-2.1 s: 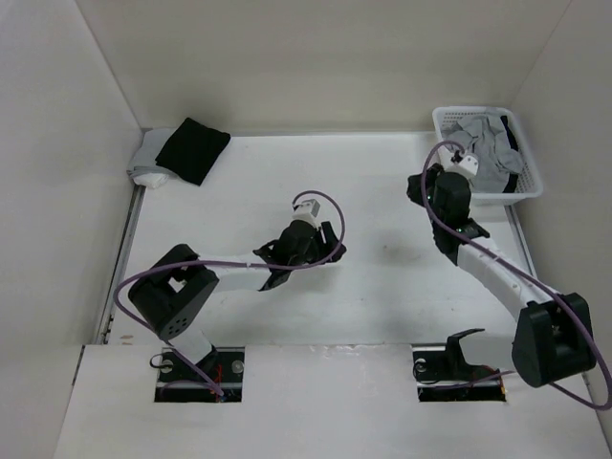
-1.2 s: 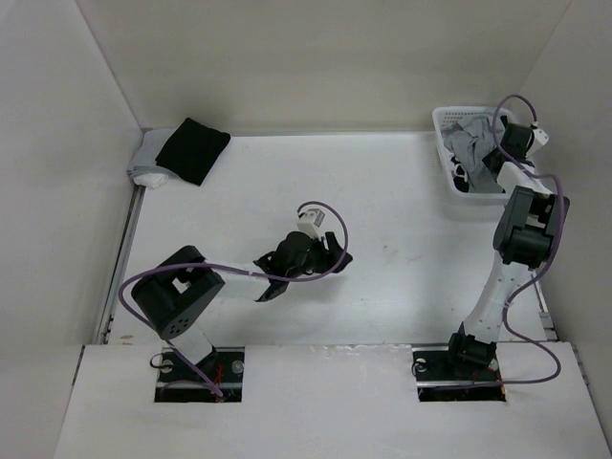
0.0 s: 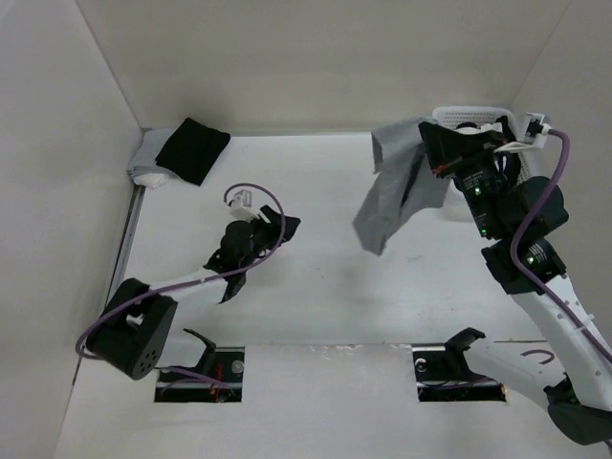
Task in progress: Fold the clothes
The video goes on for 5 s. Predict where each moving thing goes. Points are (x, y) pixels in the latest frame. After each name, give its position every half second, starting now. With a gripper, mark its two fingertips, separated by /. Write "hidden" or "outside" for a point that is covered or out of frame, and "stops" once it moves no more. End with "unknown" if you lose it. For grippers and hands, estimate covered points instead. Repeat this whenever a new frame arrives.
grey tank top: (402, 182) (342, 208) (323, 216) (323, 216) (323, 216) (323, 216) (323, 216) (324, 216) (325, 216) (327, 204) (322, 192)
robot's left gripper: (285, 223)/(297, 219) (255, 233)/(263, 228) (278, 275)/(286, 276) (282, 272)/(292, 275) (288, 269)/(298, 272) (288, 268)/(297, 270) (290, 272)/(298, 274) (291, 272)/(293, 272) (285, 249)/(288, 248) (278, 236)/(280, 235) (228, 147)/(229, 146)
robot's right gripper: (423, 121)/(423, 121) (337, 166)/(343, 169) (338, 219)/(338, 219) (343, 250)/(346, 251) (335, 254)/(338, 255) (329, 258)/(333, 260) (328, 261)/(332, 262) (318, 270)/(324, 271) (298, 276)/(304, 277) (312, 270)/(312, 270) (388, 181)/(388, 181)

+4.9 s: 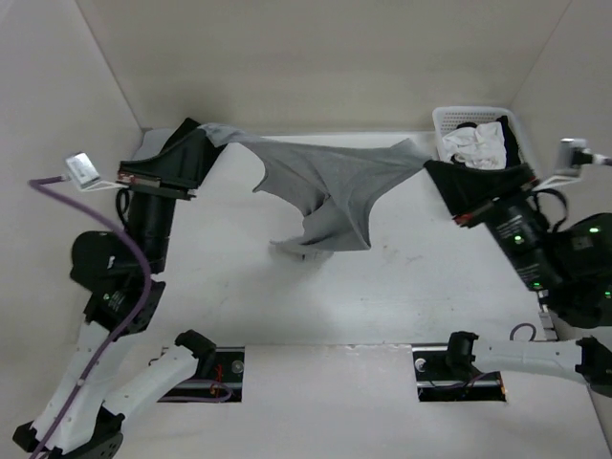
grey tank top: (330, 182) (293, 229) (305, 231) (311, 223) stops
robot's left gripper: (200, 128)/(201, 127) (129, 117)/(129, 117) (242, 103)/(244, 101) (249, 146)/(254, 142) (283, 256)/(293, 258) (262, 293)/(277, 297) (263, 293)/(274, 296) (267, 292)/(275, 294) (268, 292)/(271, 292) (264, 271)/(266, 271) (254, 264)/(256, 264)
robot's right gripper: (427, 156)/(427, 156) (412, 146)/(412, 146) (383, 97)/(383, 97) (375, 151)/(375, 151) (350, 245)/(351, 245) (359, 255)/(362, 256) (358, 256)/(362, 256) (358, 256)/(362, 256) (357, 255)/(361, 255) (367, 272)/(375, 274) (367, 292)/(373, 294)

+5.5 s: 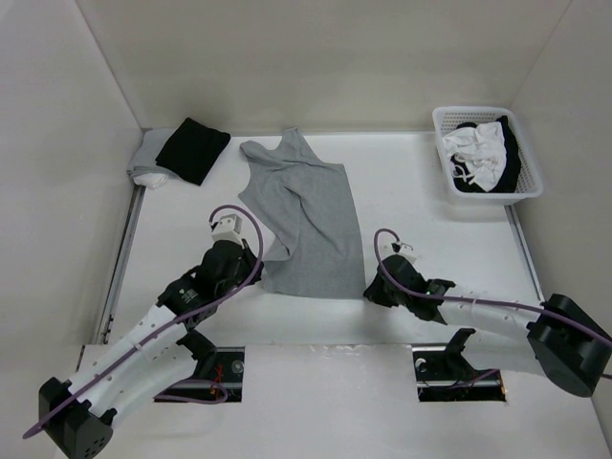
grey tank top: (308, 220) (312, 194) (315, 174) (309, 182) (307, 136) (308, 150) (303, 225) (298, 226) (300, 203) (301, 197) (301, 197)
robot's left gripper: (260, 263)/(262, 262) (242, 196)/(243, 196) (87, 99)/(87, 99) (201, 91)/(202, 89) (202, 54)/(204, 52) (220, 170)/(221, 168) (217, 259)/(218, 258) (227, 219)/(228, 218) (237, 141)/(242, 134) (227, 227)/(233, 218) (232, 234)/(235, 227)
robot's right gripper: (365, 293)/(365, 293) (386, 213)/(386, 213) (526, 78)/(526, 78) (401, 77)/(401, 77) (405, 35)/(405, 35) (394, 177)/(394, 177) (373, 299)/(373, 299) (371, 221)/(371, 221) (364, 141)/(370, 145) (362, 221)/(362, 221) (362, 238)/(368, 241)

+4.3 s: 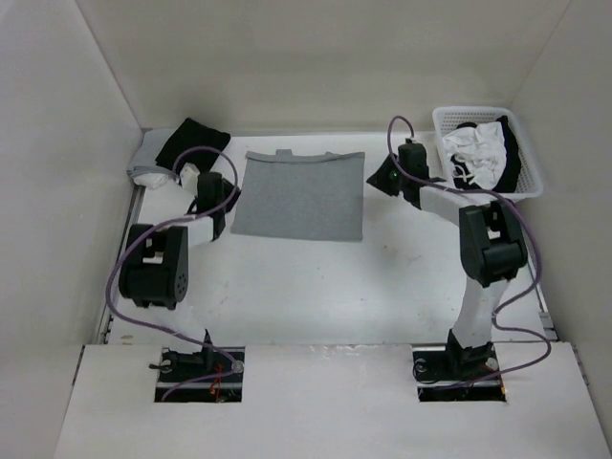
grey tank top: (301, 197) (301, 197) (301, 197) (301, 197) (300, 203) (292, 238) (300, 242) (306, 233) (307, 226) (308, 236) (307, 243)
robot's left gripper: (233, 193)/(237, 187) (227, 233)/(232, 224) (233, 233)/(235, 229) (233, 231)/(234, 229) (227, 217)/(228, 215) (191, 181)/(192, 180) (223, 202)/(225, 201) (239, 171)/(240, 170) (237, 199)/(238, 198) (236, 215)/(237, 214) (232, 242)/(233, 240)
robot's right gripper: (368, 181)/(372, 183) (363, 236)/(364, 236) (361, 240)/(367, 243) (357, 236)/(359, 237) (360, 227)/(360, 227) (391, 214)/(391, 214) (373, 208)/(373, 208) (369, 177)/(369, 177) (376, 200)/(376, 200) (378, 236)/(378, 236) (375, 263)/(375, 263)

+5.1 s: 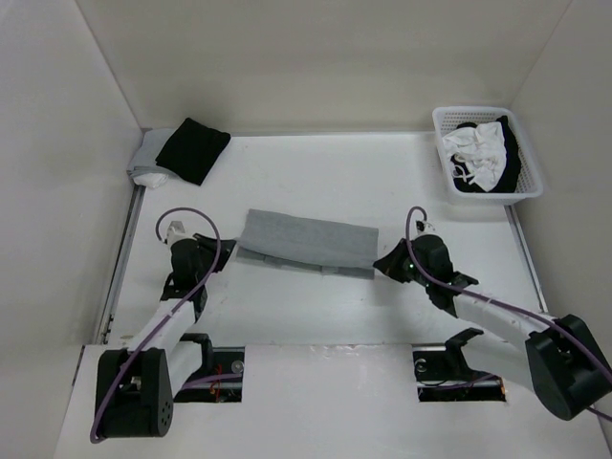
grey tank top: (307, 244) (306, 246) (306, 246) (320, 247) (335, 249) (327, 250) (315, 250) stops
robot's left gripper: (232, 242)/(233, 240) (237, 234)/(239, 231) (311, 256)/(314, 255) (303, 268)/(306, 267) (311, 267)/(315, 266) (285, 243)/(288, 241) (247, 239)/(250, 237) (276, 249)/(280, 247) (296, 267)/(300, 265) (287, 261)/(292, 259) (233, 241)/(245, 234)
robot's right gripper: (375, 263)/(375, 263) (375, 262)/(375, 262) (366, 261)/(373, 264) (368, 259)/(369, 260) (393, 244)/(393, 244) (359, 224)/(359, 224) (290, 236)/(291, 236) (302, 228)/(302, 228) (316, 233)/(316, 233) (316, 222)/(318, 223) (379, 187)/(389, 191)

